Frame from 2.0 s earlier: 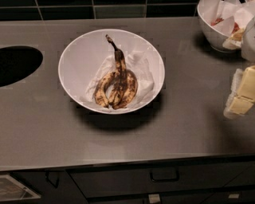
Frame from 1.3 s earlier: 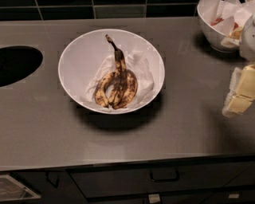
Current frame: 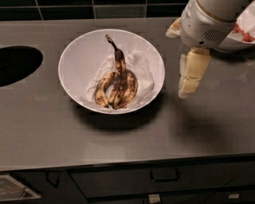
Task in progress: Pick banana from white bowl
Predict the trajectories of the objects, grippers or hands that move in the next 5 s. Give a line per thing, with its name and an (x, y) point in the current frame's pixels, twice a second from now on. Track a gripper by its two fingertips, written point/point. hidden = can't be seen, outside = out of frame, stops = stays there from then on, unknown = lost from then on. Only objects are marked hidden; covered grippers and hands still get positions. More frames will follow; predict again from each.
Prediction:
robot gripper with padded yellow fingers: (182, 96)/(167, 35) (174, 90)/(156, 31) (160, 81)/(133, 25) (153, 78)/(124, 25) (147, 75)/(115, 26) (142, 73)/(110, 25) (139, 74)/(110, 23) (138, 75)/(113, 22) (136, 79)/(118, 23) (134, 83)/(122, 25) (131, 85)/(122, 28)

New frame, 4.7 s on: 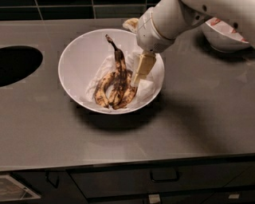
robot gripper with padded yellow fingers: (133, 85)/(124, 25) (130, 85)/(121, 29) (128, 85)/(119, 30) (126, 84)/(116, 29) (123, 82)/(113, 30) (121, 81)/(111, 32) (121, 80)/(112, 34) (118, 74)/(110, 37) (117, 67)/(109, 37) (115, 61)/(108, 39) (112, 57)/(108, 43)

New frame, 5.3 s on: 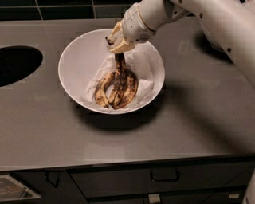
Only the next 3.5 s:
overripe long-stemmed banana: (120, 75) (120, 75) (120, 75) (119, 74) (116, 71) (113, 68) (110, 63) (108, 59)
robot gripper with padded yellow fingers: (112, 51)/(108, 46) (112, 51)/(109, 47) (111, 51)/(108, 46) (108, 49)/(106, 44) (104, 45)/(101, 40) (100, 41)/(97, 36) (96, 36)/(92, 31) (92, 32)/(89, 27)

